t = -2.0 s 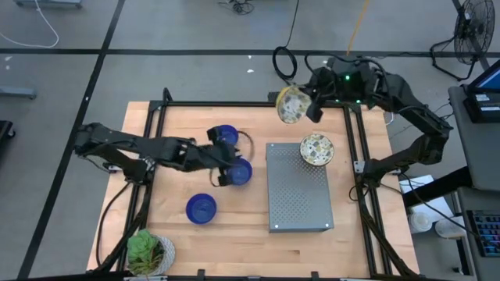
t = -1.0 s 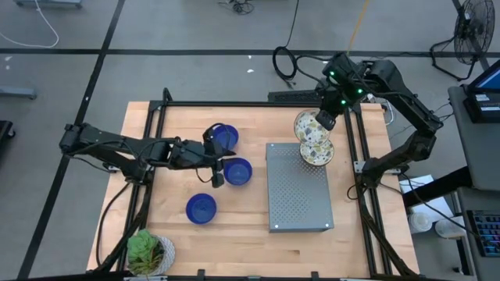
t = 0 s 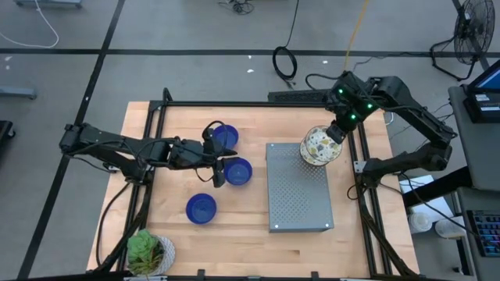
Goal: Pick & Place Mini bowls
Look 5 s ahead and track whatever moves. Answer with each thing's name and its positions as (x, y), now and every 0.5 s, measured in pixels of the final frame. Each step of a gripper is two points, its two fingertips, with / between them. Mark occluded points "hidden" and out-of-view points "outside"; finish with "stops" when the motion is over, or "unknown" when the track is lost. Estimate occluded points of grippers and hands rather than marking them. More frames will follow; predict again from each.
white terrazzo-patterned bowl: (323, 144) (322, 147) (319, 148) (318, 147) (318, 147) (317, 147) (315, 149) (312, 152) stops
robot's right gripper: (329, 135)/(329, 135) (328, 139)/(328, 139) (325, 140)/(325, 140) (324, 139)/(324, 139) (322, 138)/(322, 138) (324, 138)/(324, 138) (321, 141)/(322, 141) (319, 143)/(321, 141) (315, 132)/(318, 129) (295, 139)/(295, 139) (291, 148)/(291, 148)

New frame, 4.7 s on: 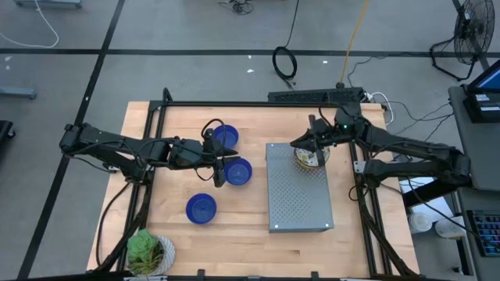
robot's left gripper: (239, 153)/(241, 157) (240, 152)/(241, 157) (240, 152)/(241, 157) (240, 152)/(241, 157) (239, 153)/(240, 157) (239, 152)/(240, 157) (239, 152)/(240, 156) (240, 152)/(241, 156) (239, 163)/(239, 167) (203, 189)/(205, 192) (193, 202)/(197, 205)
robot's right gripper: (291, 143)/(291, 143) (291, 147)/(291, 147) (289, 152)/(289, 152) (288, 152)/(288, 152) (296, 146)/(296, 146) (299, 145)/(299, 145) (287, 150)/(287, 150) (298, 148)/(298, 148) (321, 158)/(321, 158) (319, 160)/(319, 160) (314, 162)/(314, 162)

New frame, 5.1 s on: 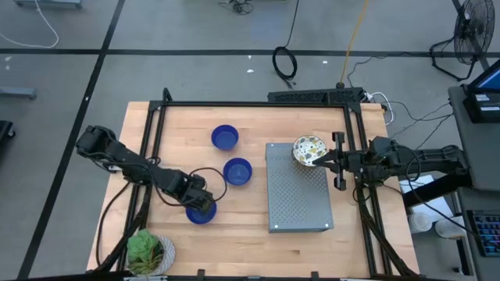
blue plastic bowl: (201, 208) (195, 205) (193, 203) (191, 202) (193, 202) (203, 204) (221, 203) (246, 195) (268, 195) (278, 199) (280, 203)
robot's left gripper: (192, 203)/(198, 206) (190, 200)/(198, 205) (186, 190)/(193, 195) (178, 187)/(186, 192) (177, 194)/(184, 199) (190, 199)/(191, 200) (220, 192)/(220, 192) (248, 179)/(248, 180) (275, 178)/(275, 178) (285, 186)/(285, 187) (287, 188)/(287, 191)
robot's right gripper: (314, 163)/(314, 163) (313, 163)/(313, 163) (313, 163)/(313, 163) (313, 163)/(313, 163) (313, 163)/(313, 163) (313, 163)/(313, 163) (313, 163)/(313, 163) (316, 144)/(316, 144) (320, 135)/(320, 135) stops

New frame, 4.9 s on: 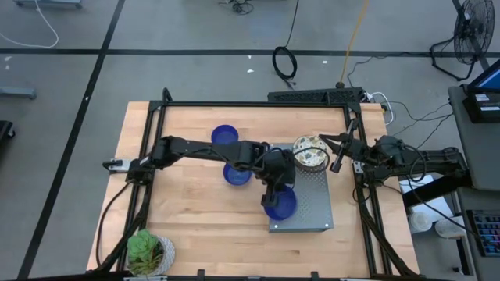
robot's left gripper: (286, 189)/(286, 191) (289, 185)/(288, 191) (257, 166)/(257, 172) (224, 129)/(227, 134) (211, 133)/(215, 134) (210, 129)/(219, 134) (212, 133)/(221, 137) (211, 131)/(220, 136) (214, 134)/(218, 136) (215, 134)/(217, 135) (216, 130)/(217, 130)

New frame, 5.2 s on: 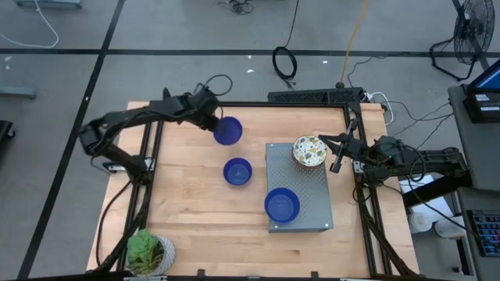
blue plastic bowl: (227, 130) (245, 144) (270, 165) (279, 183) (281, 199) (282, 203) stops
robot's left gripper: (219, 126)/(220, 126) (241, 135)/(241, 135) (266, 149)/(266, 149) (280, 170)/(280, 170) (281, 185)/(281, 185) (282, 187)/(282, 188) (282, 185)/(282, 189) (284, 188)/(284, 191) (284, 184)/(284, 195) (281, 187)/(277, 201) (281, 183)/(277, 198)

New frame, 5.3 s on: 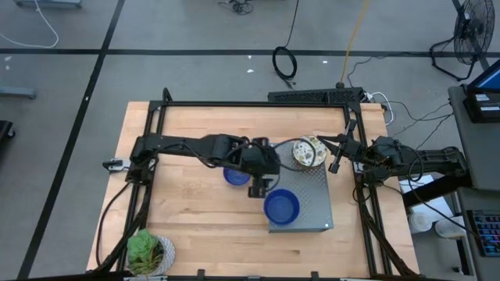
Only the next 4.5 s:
robot's left gripper: (275, 164)/(273, 179) (241, 145)/(245, 159) (239, 140)/(242, 151) (229, 142)/(233, 150) (225, 143)/(228, 151) (220, 142)/(224, 148) (221, 146)/(224, 153) (221, 146)/(224, 153) (222, 151)/(225, 155) (223, 159)/(230, 166)
robot's right gripper: (318, 137)/(318, 137) (318, 137)/(318, 137) (318, 137)/(318, 137) (317, 137)/(317, 137) (316, 139)/(316, 139) (330, 148)/(330, 148) (327, 163)/(327, 163) (316, 167)/(316, 167) stops

